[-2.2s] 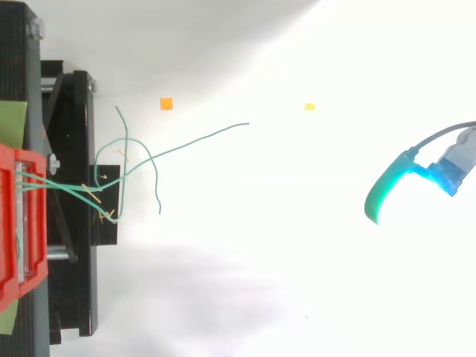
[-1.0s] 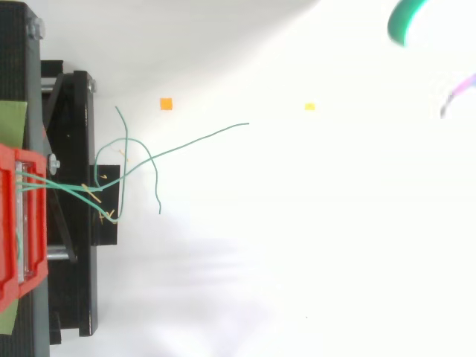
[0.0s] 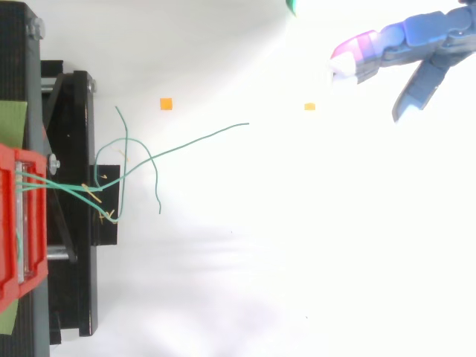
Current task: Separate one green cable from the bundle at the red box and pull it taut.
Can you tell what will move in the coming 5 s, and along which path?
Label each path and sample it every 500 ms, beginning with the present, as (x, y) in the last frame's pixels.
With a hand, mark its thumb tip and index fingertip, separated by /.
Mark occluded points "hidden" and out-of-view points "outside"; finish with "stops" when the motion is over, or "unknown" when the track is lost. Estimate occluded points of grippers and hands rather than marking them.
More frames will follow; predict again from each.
green cable: (134, 166) (134, 166) (134, 166) (134, 166) (134, 166) (134, 166) (134, 166) (134, 166) (134, 166) (134, 166) (133, 191)
green cable: (109, 166) (109, 166) (109, 166) (109, 166) (109, 166) (109, 166) (109, 166) (109, 166) (109, 166) (109, 166) (116, 188)
robot hand: (435, 93)/(315, 22) (358, 124)/(252, 49) (295, 150)/(202, 77) (243, 166)/(161, 97) (211, 148)/(139, 81) (180, 131)/(117, 64) (146, 137)/(87, 75) (112, 150)/(54, 93) (122, 137)/(58, 77) (142, 94)/(83, 31) (118, 130)/(61, 63)

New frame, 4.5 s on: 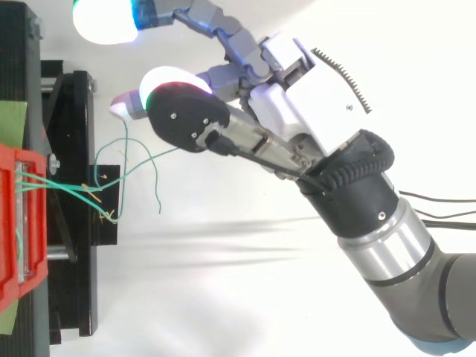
green cable: (134, 166) (133, 191) (133, 217) (133, 206) (135, 183) (132, 169) (128, 192) (130, 212) (132, 190) (129, 167) (131, 163)
green cable: (109, 166) (116, 188) (123, 210) (103, 175) (103, 163) (107, 170) (107, 181) (112, 189) (115, 184) (113, 179) (106, 170)
green cable: (100, 187) (99, 197) (98, 206) (98, 202) (101, 196) (100, 194) (98, 197) (91, 211) (91, 211) (99, 193) (100, 187)
robot hand: (142, 94)/(83, 31) (118, 130)/(61, 63) (93, 167)/(39, 95) (92, 172)/(38, 101) (112, 136)/(62, 76) (100, 109)/(53, 48) (80, 149)/(33, 72) (82, 208)/(36, 117) (109, 198)/(61, 115) (143, 156)/(90, 91) (101, 120)/(50, 54)

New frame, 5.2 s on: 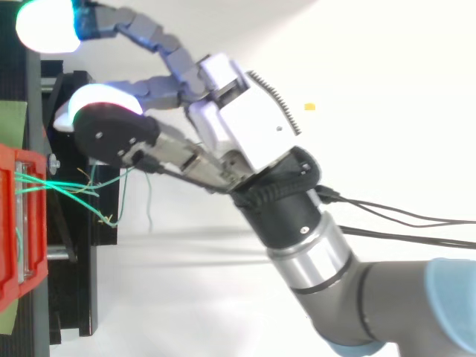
green cable: (132, 167) (132, 170) (138, 177) (146, 188) (152, 203) (151, 220) (149, 239) (136, 268) (114, 296) (117, 290) (125, 274)
green cable: (103, 173) (116, 171) (122, 186) (134, 203) (144, 217) (144, 227) (144, 239) (134, 268) (112, 299) (115, 294) (123, 283)
green cable: (100, 190) (99, 194) (103, 192) (121, 212) (138, 232) (140, 233) (140, 239) (131, 264) (112, 293) (115, 288) (111, 256)
robot hand: (71, 110)/(23, 39) (88, 147)/(46, 80) (88, 159)/(52, 89) (92, 169)/(64, 97) (107, 176)/(86, 112) (136, 183)/(122, 137) (156, 202)/(149, 163) (140, 276)/(135, 194) (132, 356)/(104, 253) (159, 356)/(115, 318) (199, 356)/(138, 348)

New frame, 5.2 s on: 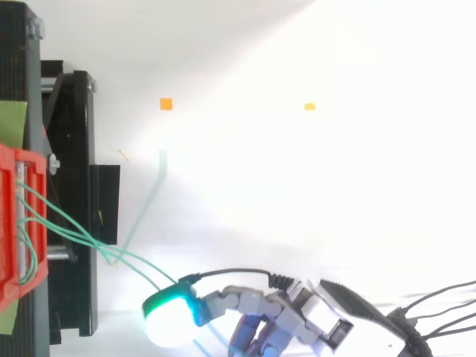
green cable: (132, 262) (127, 186) (143, 190) (136, 188) (131, 189) (127, 200) (132, 211) (135, 221) (133, 215) (129, 197) (128, 184)
green cable: (129, 275) (136, 237) (147, 225) (136, 191) (126, 186) (115, 199) (130, 217) (127, 220) (122, 207) (115, 183) (111, 169)
green cable: (106, 228) (106, 202) (107, 201) (108, 196) (97, 199) (90, 203) (103, 203) (100, 207) (95, 204) (89, 196) (86, 192)
robot hand: (223, 356)/(154, 338) (267, 344)/(197, 281) (286, 266)/(227, 227) (302, 224)/(232, 183) (237, 250)/(148, 184) (148, 291)/(57, 211) (142, 301)/(61, 218) (138, 320)/(69, 220) (137, 319)/(80, 210) (138, 305)/(93, 191) (130, 296)/(93, 181)

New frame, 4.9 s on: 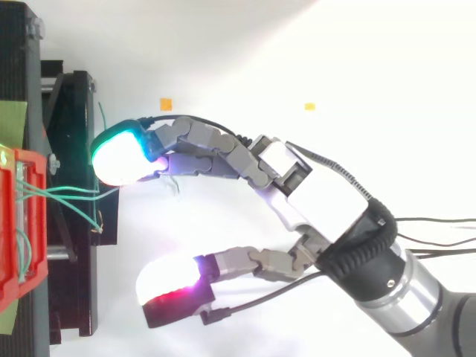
green cable: (126, 182) (134, 193) (138, 216) (138, 234) (142, 241) (145, 240) (145, 246) (142, 261) (137, 273) (136, 277) (135, 279)
green cable: (109, 164) (115, 191) (119, 206) (128, 226) (135, 238) (144, 240) (150, 247) (153, 260) (144, 280) (137, 284) (134, 287)
green cable: (85, 190) (89, 203) (100, 204) (105, 223) (109, 233) (119, 240) (127, 249) (133, 262) (133, 274) (133, 278) (132, 280)
robot hand: (139, 294)/(103, 176) (91, 305)/(55, 199) (100, 325)/(69, 228) (111, 338)/(89, 252) (122, 335)/(104, 259) (138, 327)/(125, 257) (148, 328)/(138, 263) (146, 345)/(139, 282) (146, 354)/(146, 301) (148, 345)/(156, 307) (150, 345)/(161, 310)

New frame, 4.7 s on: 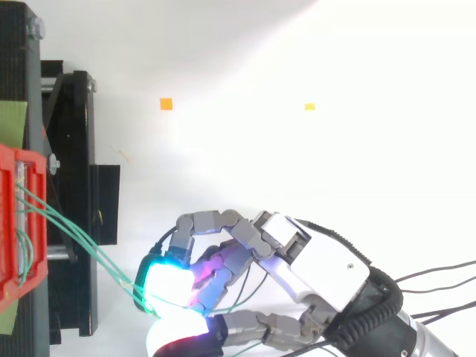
green cable: (135, 279) (135, 278) (135, 278) (135, 277) (135, 277) (135, 277) (136, 277) (137, 276) (139, 274) (139, 273) (145, 255)
green cable: (134, 286) (134, 287) (135, 288) (135, 289) (136, 288) (136, 288) (137, 287) (139, 284) (142, 282) (143, 281) (148, 261)
green cable: (132, 279) (132, 280) (132, 282) (132, 282) (132, 282) (132, 281) (133, 280) (134, 277) (136, 274) (136, 273) (141, 254)
robot hand: (150, 342)/(160, 309) (150, 347)/(161, 310) (150, 352)/(163, 311) (151, 354)/(164, 311) (156, 345)/(163, 311) (160, 335)/(163, 310) (163, 329)/(163, 309) (160, 335)/(169, 305) (157, 342)/(175, 301) (162, 326)/(177, 299) (170, 302)/(197, 285)

